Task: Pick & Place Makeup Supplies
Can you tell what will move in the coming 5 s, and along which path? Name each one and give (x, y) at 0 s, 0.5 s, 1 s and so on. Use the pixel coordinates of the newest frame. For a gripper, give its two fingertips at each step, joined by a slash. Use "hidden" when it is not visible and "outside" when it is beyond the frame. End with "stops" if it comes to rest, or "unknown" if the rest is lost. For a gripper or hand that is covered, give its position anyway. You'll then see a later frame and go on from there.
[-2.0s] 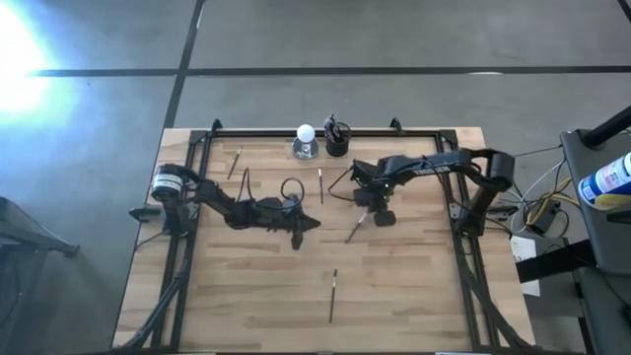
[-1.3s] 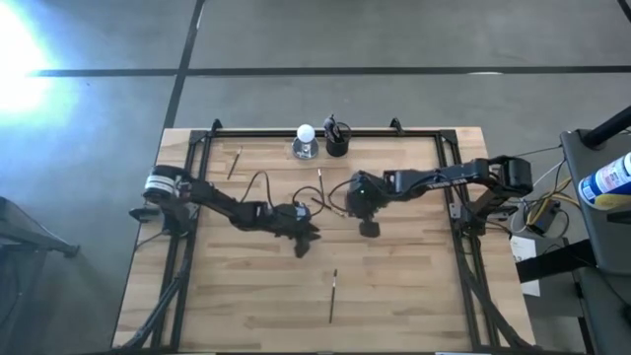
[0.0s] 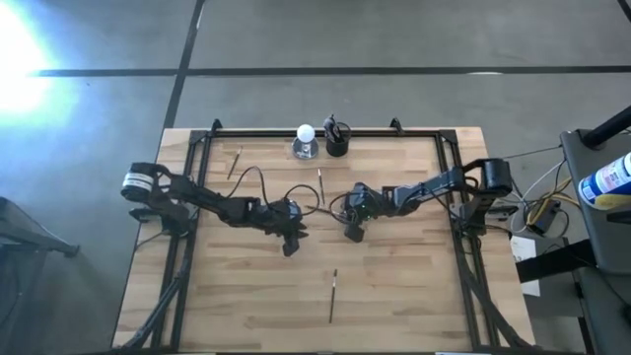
slim makeup brush: (327, 212) (325, 232) (320, 236) (321, 222) (326, 206) (336, 194) (342, 175) (347, 144) (337, 132) stops
robot's left gripper: (306, 229)/(308, 235) (305, 230)/(307, 236) (305, 240)/(305, 242) (312, 233)/(312, 233) (320, 213)/(320, 213) (329, 203)/(329, 204) (327, 195)/(328, 199) (321, 195)/(322, 202) (320, 196)/(321, 203) (318, 194)/(320, 201) (313, 197)/(314, 202)
robot's right gripper: (340, 218)/(340, 217) (341, 234)/(341, 234) (335, 236)/(335, 235) (345, 218)/(345, 211) (341, 205)/(342, 195) (336, 198)/(337, 187) (336, 185)/(336, 184) (343, 132)/(343, 132) (335, 123)/(335, 123) (335, 129)/(337, 125) (341, 129)/(343, 126)

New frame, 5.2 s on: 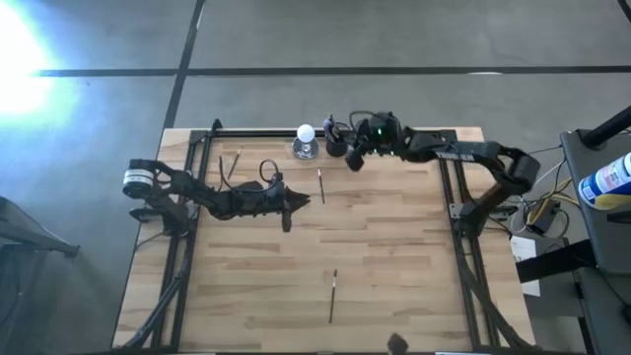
long dark makeup brush: (333, 296) (333, 296) (333, 296) (333, 296) (333, 296) (324, 292) (321, 270) (317, 253) (313, 240) (314, 234) (315, 216)
robot's left gripper: (309, 197)/(310, 200) (309, 198)/(310, 199) (309, 199)/(309, 200) (309, 200)/(309, 201) (309, 200)/(309, 201) (309, 200)/(309, 201) (309, 210)/(309, 211) (307, 234)/(308, 238) (304, 239)/(305, 244) (302, 244)/(302, 246) (310, 229)/(311, 229)
robot's right gripper: (345, 141)/(346, 140) (352, 197)/(352, 197) (347, 253)/(345, 248) (339, 268)/(334, 262) (339, 277)/(335, 272) (339, 274)/(338, 274) (342, 254)/(342, 254) (337, 233)/(337, 232) (334, 227)/(334, 227) (331, 226)/(331, 226) (344, 217)/(345, 210)

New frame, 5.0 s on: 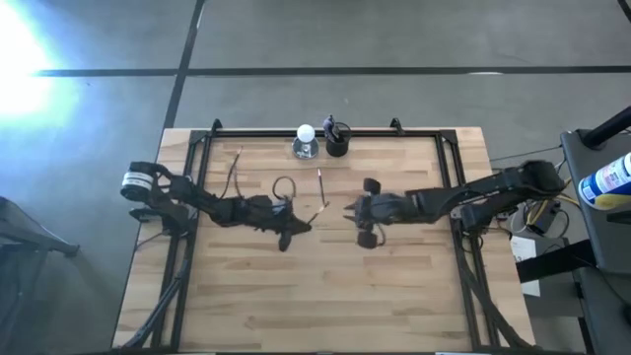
long dark makeup brush: (315, 216) (318, 208) (321, 199) (326, 188) (330, 176) (336, 157) (344, 133) (338, 130) (336, 131) stops
robot's left gripper: (310, 229)/(311, 229) (321, 210)/(321, 211) (322, 209)/(322, 209) (322, 208)/(322, 210) (321, 202)/(322, 205) (317, 189)/(318, 191) stops
robot's right gripper: (344, 217)/(345, 210) (334, 200)/(336, 190) (318, 197)/(319, 189) (318, 193)/(318, 192) (328, 174)/(328, 173) (331, 163)/(331, 163) (344, 124)/(344, 124) (335, 116)/(335, 115) (334, 125)/(335, 123) (333, 127)/(336, 124) (342, 125)/(342, 125)

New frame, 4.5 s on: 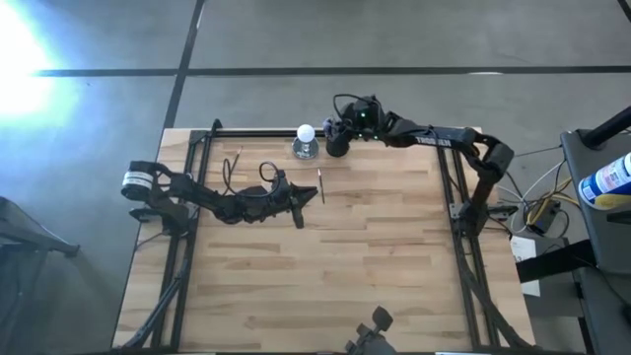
robot's left gripper: (316, 189)/(317, 191) (316, 189)/(317, 191) (316, 189)/(317, 191) (319, 187)/(320, 189) (318, 186)/(320, 188) (306, 184)/(306, 184) (295, 186)/(295, 186) (296, 190)/(296, 190) (307, 191)/(307, 191) (315, 189)/(315, 192) (316, 191)/(316, 192)
robot's right gripper: (333, 127)/(336, 124) (342, 125)/(342, 125) (340, 159)/(340, 159) (331, 183)/(332, 183) (324, 190)/(329, 186) (319, 192)/(323, 189) (330, 195)/(330, 195) (331, 195)/(331, 195) (325, 193)/(325, 193) (321, 197)/(321, 197) (322, 199)/(322, 199)

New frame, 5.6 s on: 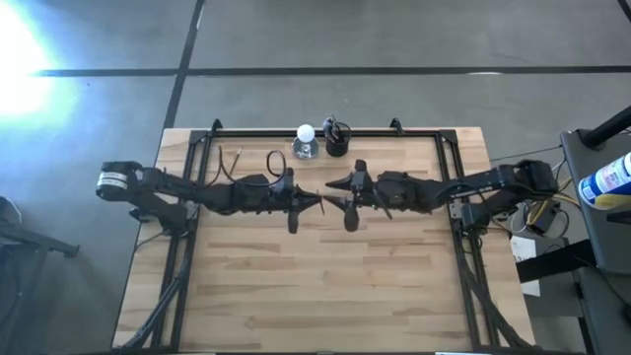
black makeup brush with silver ferrule: (320, 202) (321, 199) (322, 195) (333, 150) (337, 126) (335, 130) stops
robot's left gripper: (320, 198)/(320, 198) (322, 198)/(322, 198) (318, 192)/(320, 197) (304, 182)/(307, 188) (299, 182)/(301, 185) (298, 180)/(300, 183) (289, 167)/(290, 168) (262, 159)/(262, 159) (241, 152)/(244, 154) (239, 149)/(243, 150) (240, 148)/(241, 149)
robot's right gripper: (324, 196)/(327, 185) (316, 194)/(318, 186) (317, 187)/(317, 187) (337, 124)/(337, 124) (332, 118)/(332, 118) (327, 123)/(328, 121) (332, 126)/(336, 121) (350, 149)/(350, 149) (360, 158)/(360, 157) (359, 161)/(359, 161) (358, 163)/(358, 162)

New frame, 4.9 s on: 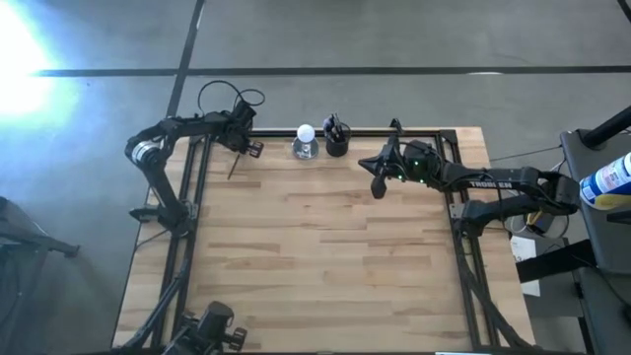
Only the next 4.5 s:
brown makeup brush: (235, 163) (258, 170) (282, 177) (302, 187) (316, 193) (324, 190) (331, 175) (333, 152) (334, 130) (335, 132)
robot's left gripper: (240, 149)/(241, 150) (247, 140)/(247, 140) (281, 156)/(281, 156) (300, 173)/(300, 173) (315, 181)/(315, 181) (318, 182)/(318, 182) (306, 182)/(306, 182) (303, 183)/(303, 183) (302, 182)/(302, 182) (292, 181)/(292, 181)
robot's right gripper: (358, 163)/(358, 162) (359, 166)/(359, 166) (355, 181)/(356, 181) (331, 195)/(331, 191) (315, 193)/(315, 183) (315, 189)/(315, 189) (330, 151)/(330, 150) (332, 112)/(332, 112) (331, 122)/(332, 120) (339, 131)/(341, 128)

